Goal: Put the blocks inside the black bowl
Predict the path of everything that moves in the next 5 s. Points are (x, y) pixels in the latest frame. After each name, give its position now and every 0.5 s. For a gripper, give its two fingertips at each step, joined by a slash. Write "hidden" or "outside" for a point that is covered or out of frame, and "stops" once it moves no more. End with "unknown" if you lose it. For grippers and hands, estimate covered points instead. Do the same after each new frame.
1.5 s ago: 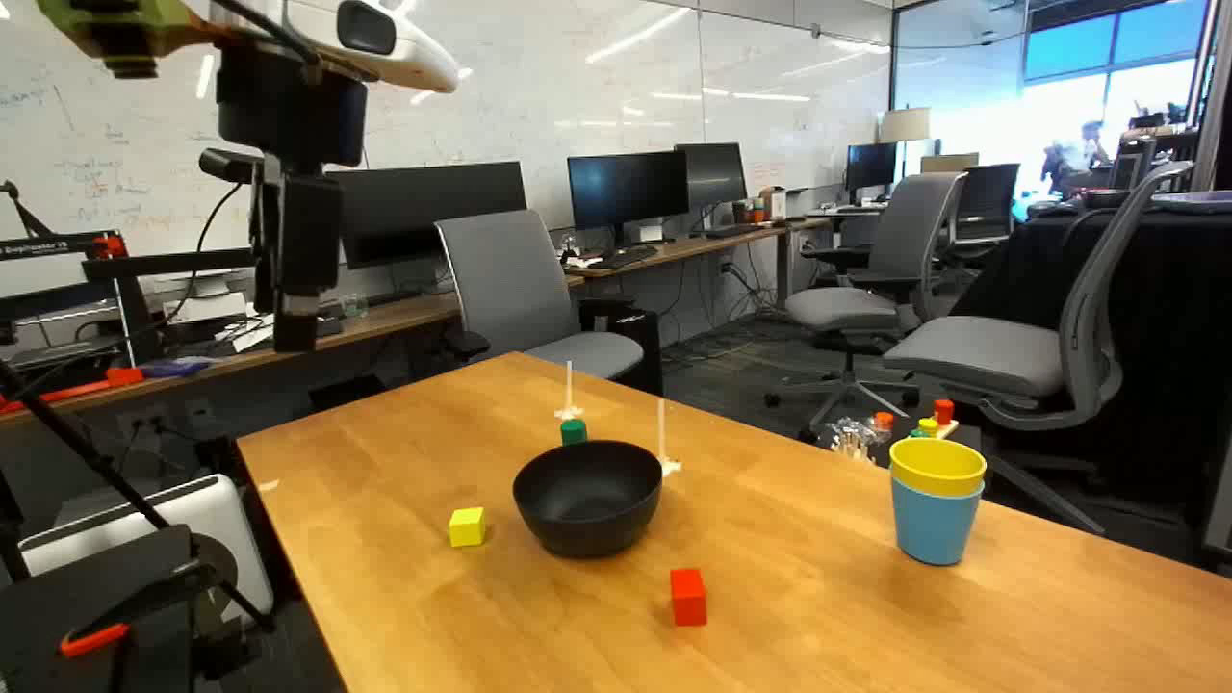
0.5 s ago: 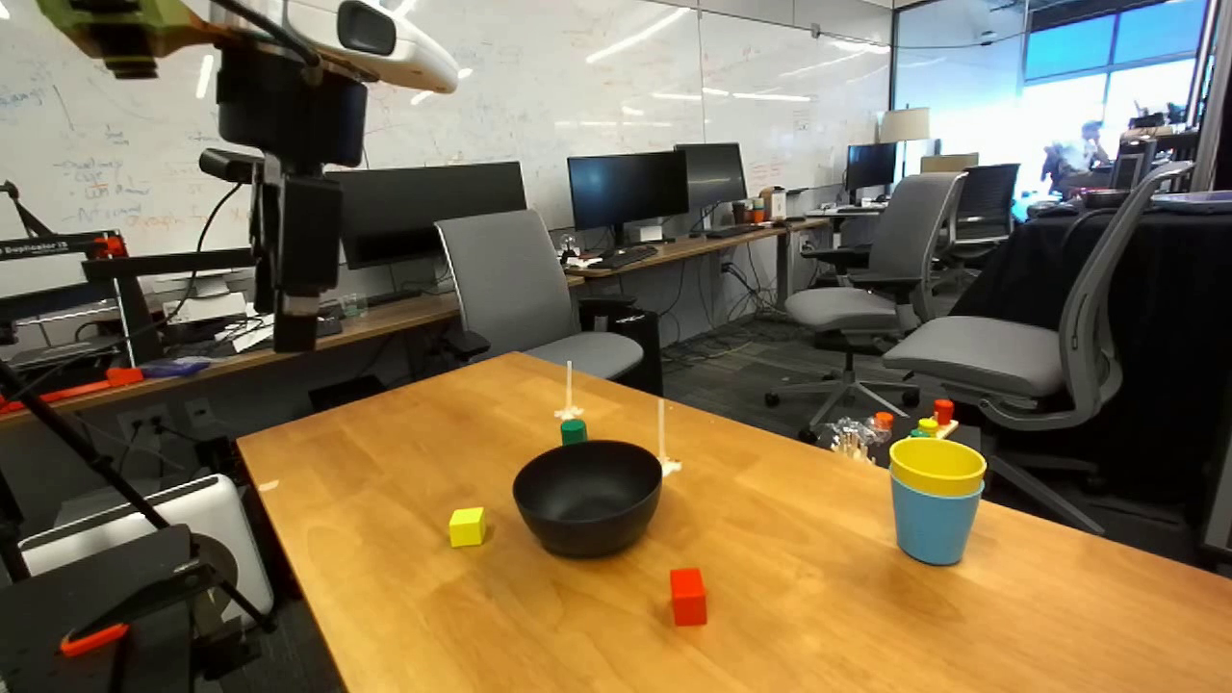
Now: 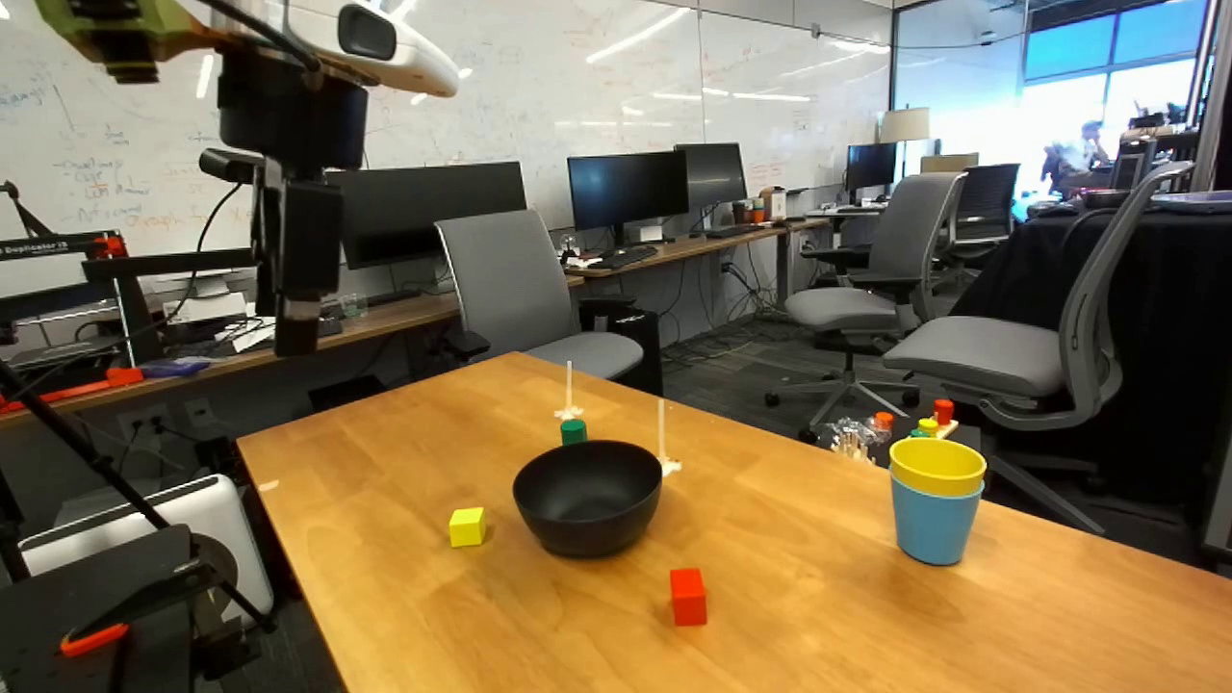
gripper: (295, 354)/(274, 319) (308, 441)/(295, 387) (380, 446)/(367, 391) (385, 461)/(371, 410) (395, 492)/(381, 441) (410, 499)/(400, 446) (439, 522)/(436, 466) (452, 544)/(451, 487) (461, 549)/(462, 492) (456, 571)/(457, 512) (463, 566)/(464, 528)

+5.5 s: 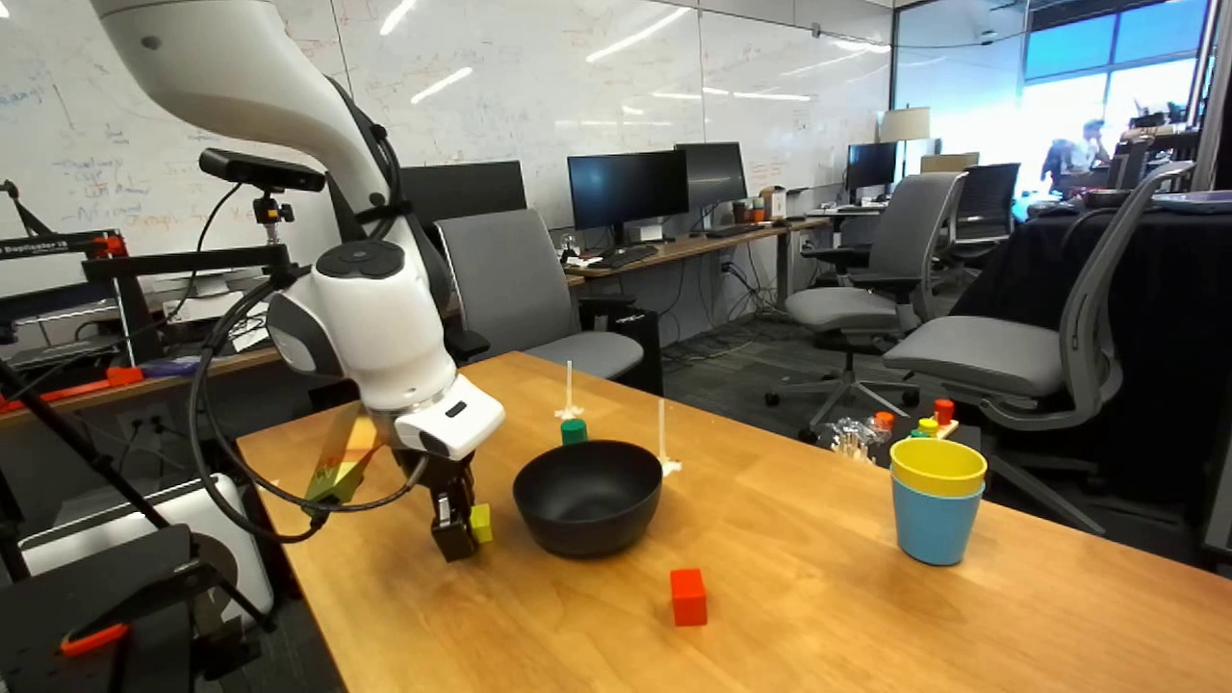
yellow cube block: (474, 524) (477, 516) (483, 497) (497, 467) (527, 413) (539, 417) (558, 440) (569, 462) (583, 491) (590, 514) (591, 522)
gripper: (471, 552)/(471, 529) (471, 546)/(470, 525) (461, 534)/(456, 515) (501, 483)/(492, 470) (535, 422)/(524, 413) (537, 442)/(526, 431) (558, 461)/(547, 448) (566, 487)/(556, 472) (582, 521)/(573, 505) (591, 530)/(577, 502) (593, 528)/(571, 484)

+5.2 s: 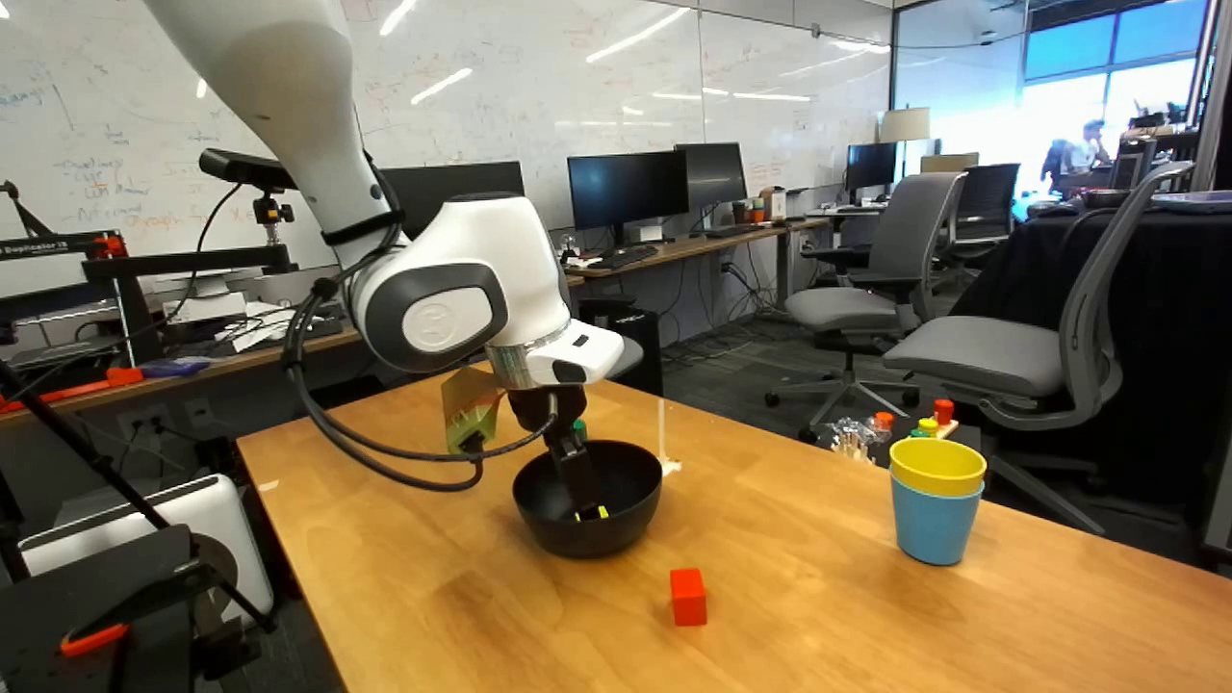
gripper: (590, 520)/(569, 476) (565, 457)/(549, 414) (516, 385)/(505, 343) (491, 384)/(481, 342) (482, 403)/(463, 366) (539, 378)/(508, 351) (571, 404)/(541, 375) (599, 425)/(573, 394) (591, 438)/(568, 406) (586, 442)/(570, 418) (585, 435)/(576, 420)

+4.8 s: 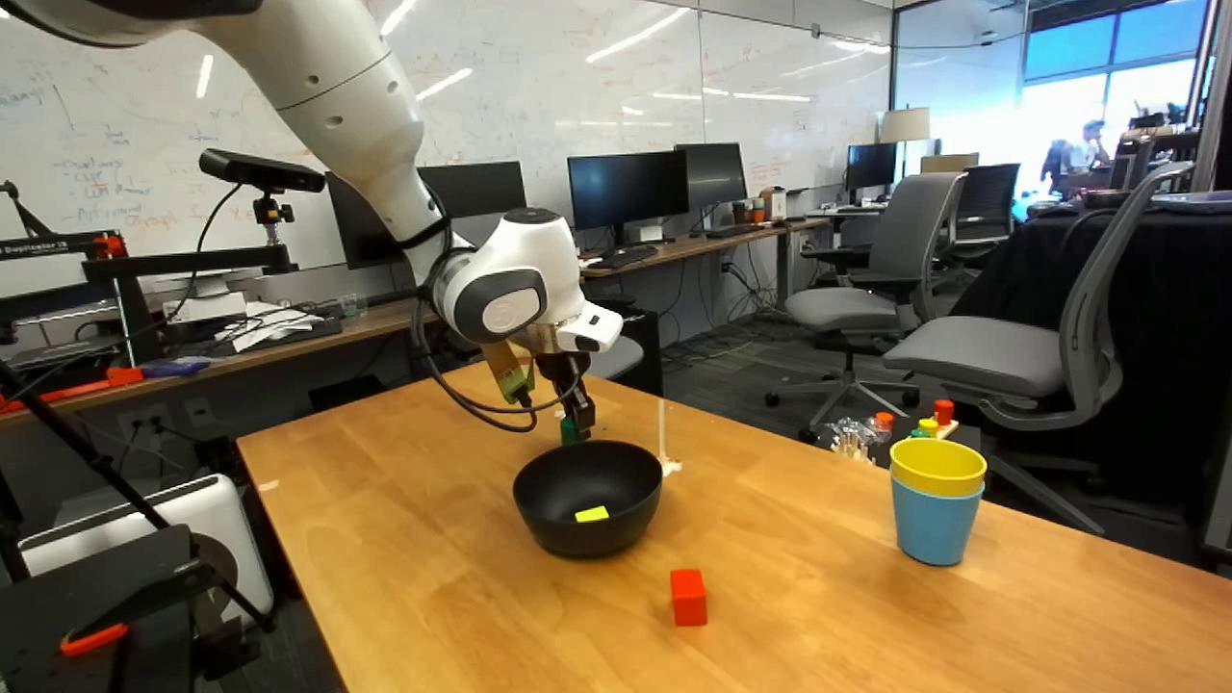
green cylinder block: (572, 433) (580, 422) (615, 373) (644, 339) (627, 364) (595, 428) (576, 472) (562, 500) stops
gripper: (584, 437)/(575, 421) (590, 429)/(580, 414) (619, 381)/(607, 367) (664, 335)/(649, 326) (646, 362)/(629, 356) (610, 430)/(592, 420) (592, 494)/(576, 479) (578, 513)/(559, 492) (580, 491)/(550, 456) (584, 434)/(553, 401) (636, 400)/(601, 371)

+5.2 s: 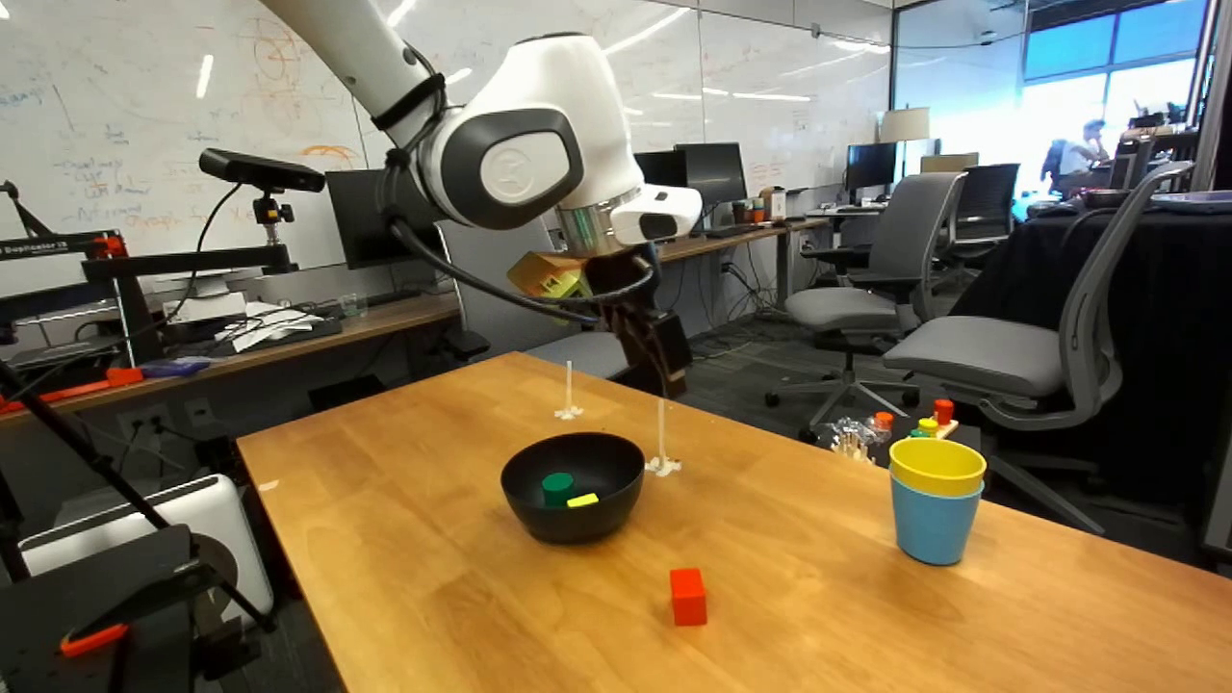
red cube block: (687, 597) (687, 597) (687, 597) (687, 597) (687, 597) (687, 597) (687, 597) (687, 597) (687, 594) (680, 564) (664, 487)
gripper: (676, 394)/(638, 365) (742, 416)/(700, 384) (739, 476)/(704, 435) (722, 525)/(693, 476) (707, 579)/(684, 521) (691, 609)/(673, 545) (686, 622)/(668, 556) (688, 628)/(668, 564) (691, 623)/(681, 594) (678, 600)/(668, 576) (671, 511)/(659, 493)

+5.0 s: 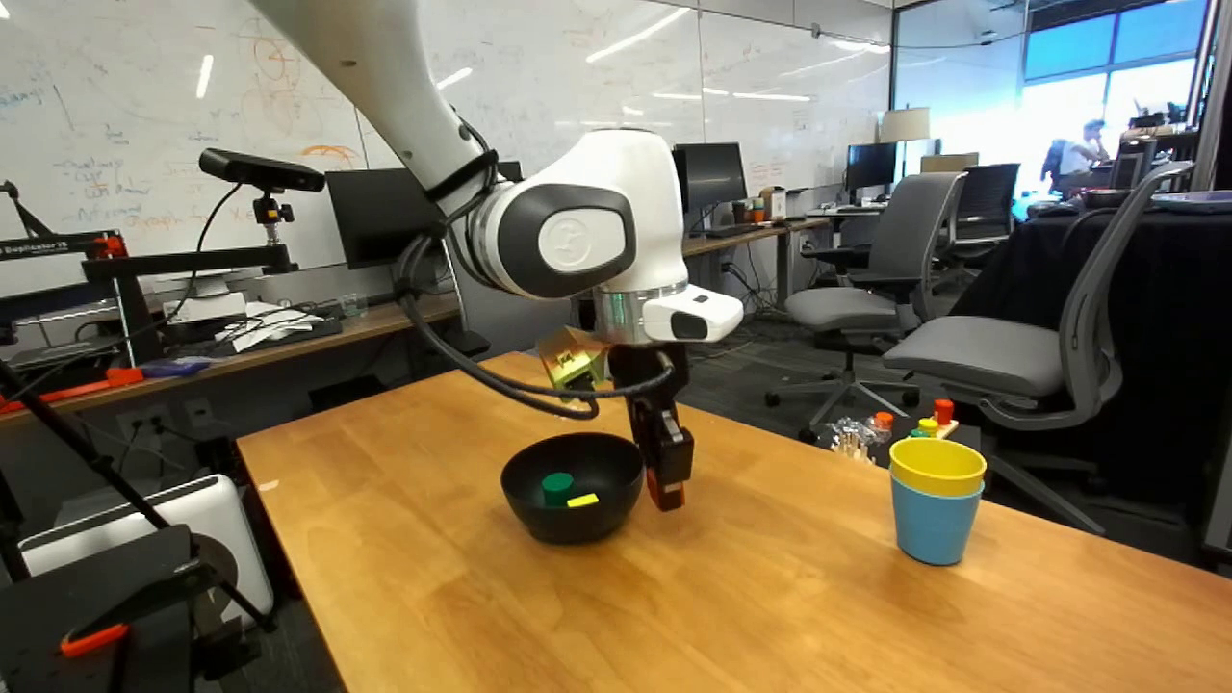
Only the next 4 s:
red cube block: (664, 487) (618, 438) (576, 453) (549, 485) (556, 498) (565, 513) stops
gripper: (671, 511)/(659, 493) (644, 445)/(631, 430) (566, 472)/(554, 457) (553, 505)/(541, 488) (551, 520)/(532, 491) (557, 519)/(529, 478) (564, 485)/(534, 448) (571, 415)/(537, 387) (557, 369)/(519, 345)

